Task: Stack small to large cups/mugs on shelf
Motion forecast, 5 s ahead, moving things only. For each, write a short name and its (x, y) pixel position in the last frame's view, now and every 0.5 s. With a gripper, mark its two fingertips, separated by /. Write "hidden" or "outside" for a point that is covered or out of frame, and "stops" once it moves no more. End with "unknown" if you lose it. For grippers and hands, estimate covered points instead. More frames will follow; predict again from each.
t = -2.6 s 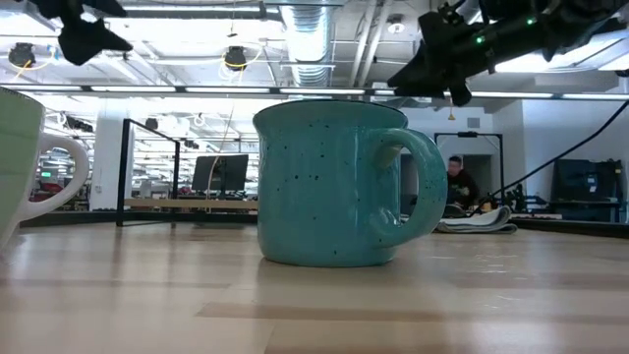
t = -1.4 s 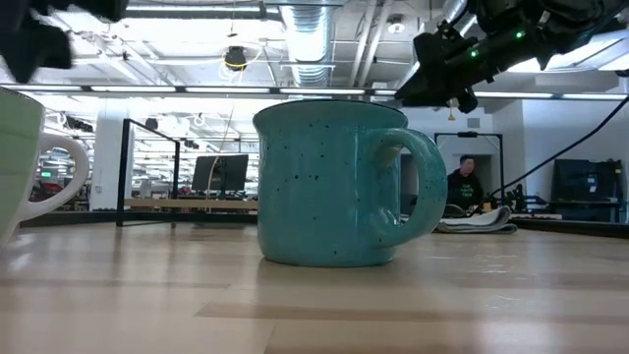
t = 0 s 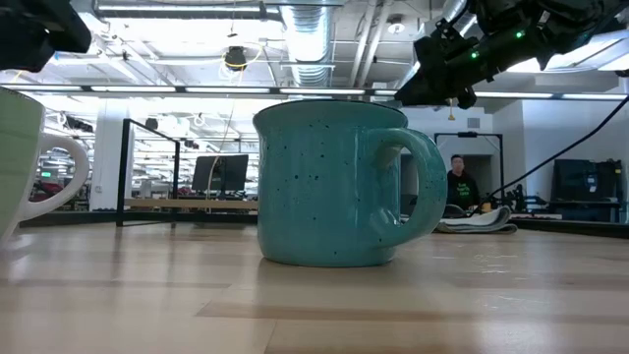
light green mug with white handle: (22, 167) (22, 167) (21, 167) (33, 164) (100, 149) (167, 134) (214, 117) (231, 96) (239, 132) (250, 143) (252, 154)
robot's left gripper: outside outside outside outside outside (137, 163)/(137, 163) (218, 109)/(218, 109) (230, 101)/(230, 101) (242, 129)/(242, 129) (253, 145)/(253, 145) (266, 151)/(266, 151)

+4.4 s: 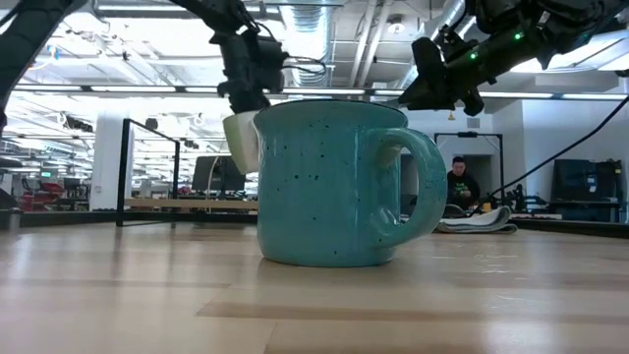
light green mug with white handle: (250, 141) (252, 152) (253, 159) (254, 166) (255, 172) (259, 173) (260, 173) (255, 171) (258, 171) stops
robot's left gripper: (255, 139)/(255, 139) (261, 148)/(261, 148) (258, 165)/(258, 165) (261, 165)/(261, 165) (263, 164)/(262, 165) (271, 163)/(270, 163) (272, 163)/(270, 163) (260, 176)/(258, 177) (268, 175)/(267, 175) (272, 175)/(270, 175) (277, 173)/(270, 175)

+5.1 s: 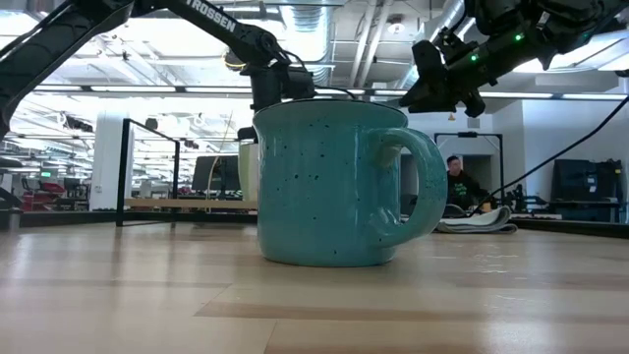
robot's left gripper: (277, 173)/(270, 175) (279, 172)/(272, 175) (281, 172)/(274, 175) (282, 173)/(274, 175) (280, 173)/(271, 176) (278, 165)/(267, 168) (269, 157)/(260, 161) (275, 116)/(271, 114) (253, 21)/(252, 7) outside (251, 29)/outside

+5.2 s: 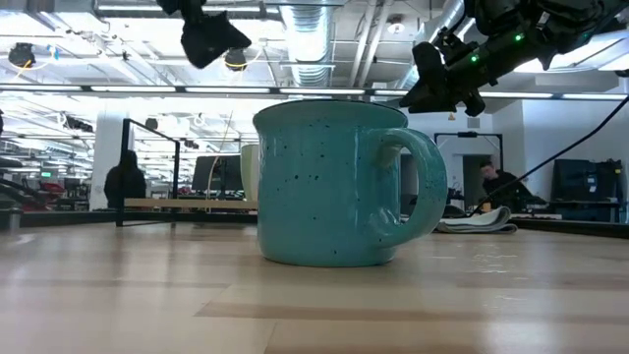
teal speckled mug: (340, 183) (340, 183) (340, 183) (340, 183) (340, 183) (340, 183) (340, 183) (340, 183) (339, 183) (330, 182) (303, 163)
robot's left gripper: (250, 44)/outside (257, 99)/(255, 55) (272, 90)/(265, 46) (279, 80)/(271, 33) (274, 82)/(274, 31) (271, 97)/(283, 55) (276, 117)/(292, 80) (294, 173)/(315, 150) (277, 173)/(292, 160) (277, 176)/(292, 163) (269, 211)/(274, 207)

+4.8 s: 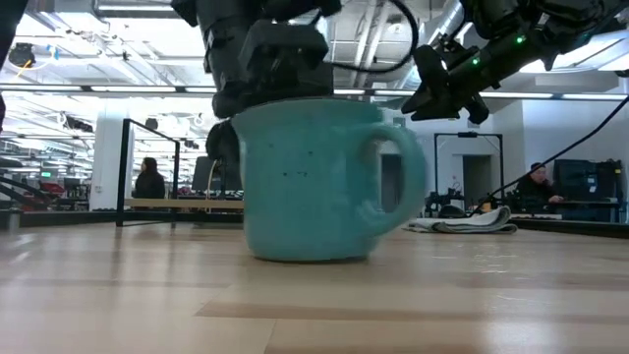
teal speckled mug: (320, 180) (276, 137) (231, 94) (211, 24) (185, 31) (184, 89) (194, 130) (200, 151) (203, 160) (205, 165) (205, 169)
robot's left gripper: (271, 203)/(284, 193) (253, 210)/(253, 210) (221, 151)/(221, 151) (221, 53)/(221, 53) (196, 54)/(196, 54) (192, 99)/(192, 99) (200, 144)/(199, 144) (213, 162)/(212, 162) (210, 172)/(210, 172) (209, 177)/(208, 177) (209, 178)/(209, 178)

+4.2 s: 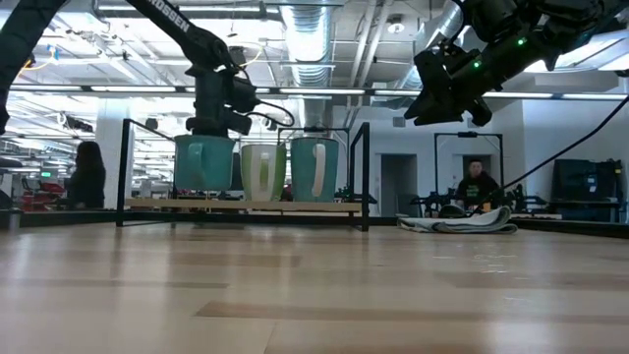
robot's left gripper: (210, 173)/(210, 173) (209, 178)/(209, 178) (212, 178)/(212, 178) (209, 186)/(208, 186) (211, 185)/(210, 185) (207, 184)/(206, 184) (209, 184)/(208, 184) stops

